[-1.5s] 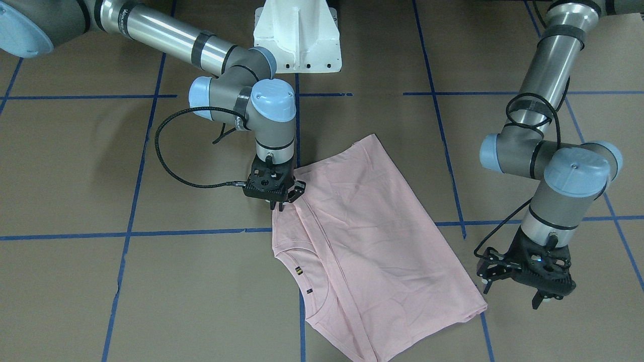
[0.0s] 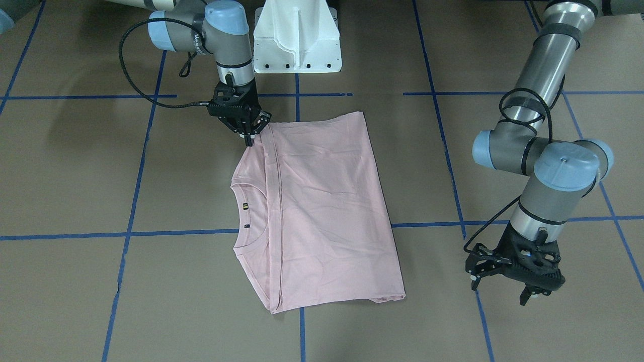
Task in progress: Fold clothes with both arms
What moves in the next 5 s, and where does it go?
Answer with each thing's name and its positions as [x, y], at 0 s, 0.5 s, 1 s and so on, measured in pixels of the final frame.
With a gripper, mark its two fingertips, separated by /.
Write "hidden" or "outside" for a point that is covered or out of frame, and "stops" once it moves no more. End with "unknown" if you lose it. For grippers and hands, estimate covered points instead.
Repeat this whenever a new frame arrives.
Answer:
robot's left gripper: [520, 302]/[475, 288] [481, 279]/[440, 266] [417, 201]/[384, 191] [389, 134]/[361, 129] [367, 118]/[355, 119] [366, 117]/[355, 118] [363, 115]/[353, 115] [357, 114]/[357, 114] stops
robot's right gripper: [251, 145]/[250, 145] [250, 133]/[240, 133] [254, 116]/[224, 117] [254, 113]/[222, 116] [254, 113]/[222, 116] [254, 114]/[222, 116] [254, 114]/[221, 116] [254, 114]/[222, 116] [266, 115]/[235, 116] [267, 124]/[243, 123] [269, 128]/[250, 127]

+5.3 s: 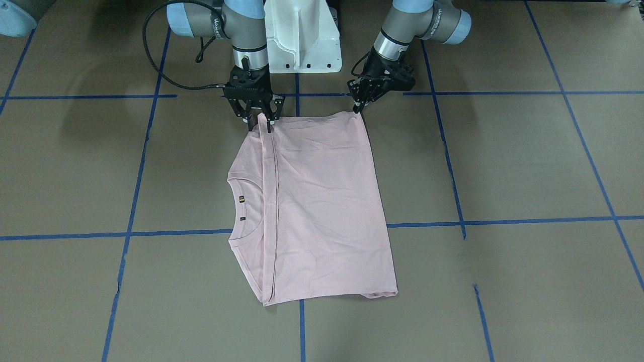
pink T-shirt: [313, 209] [313, 209] [313, 209] [313, 209] [313, 209] [313, 209] [313, 209] [308, 180] [303, 150] [302, 146] [305, 165]
robot's left gripper: [356, 113]/[356, 113] [356, 113]/[355, 113] [356, 113]/[356, 113] [356, 113]/[356, 113] [356, 113]/[356, 113] [356, 113]/[356, 113] [356, 113]/[356, 113] [354, 105]/[354, 105] [353, 50]/[353, 50] [353, 50]/[353, 50] [370, 108]/[369, 108]
robot's right gripper: [270, 131]/[253, 130] [268, 133]/[253, 132] [268, 133]/[254, 132] [269, 132]/[253, 131] [268, 132]/[252, 131] [267, 133]/[254, 132] [262, 133]/[261, 133] [264, 129]/[263, 129] [248, 81]/[247, 81] [242, 77]/[241, 77] [254, 124]/[253, 124]

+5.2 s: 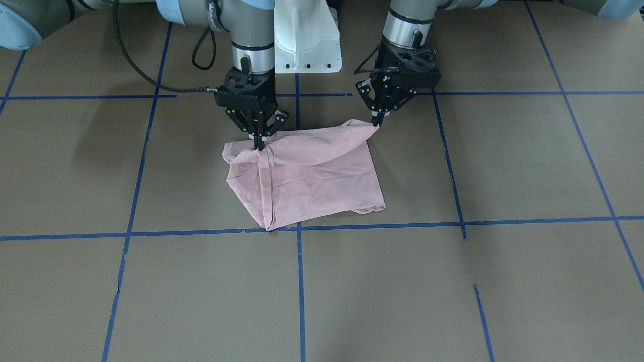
robot's left gripper: [376, 125]/[376, 125] [384, 175]/[384, 175] [400, 195]/[387, 194] [431, 196]/[392, 189] [478, 184]/[436, 171] outside/[589, 162] outside outside outside outside outside
robot's right gripper: [260, 148]/[259, 148] [268, 191]/[267, 191] [281, 220]/[263, 216] [300, 212]/[262, 206] [252, 210]/[209, 208] [77, 208]/[22, 218] outside outside outside stops

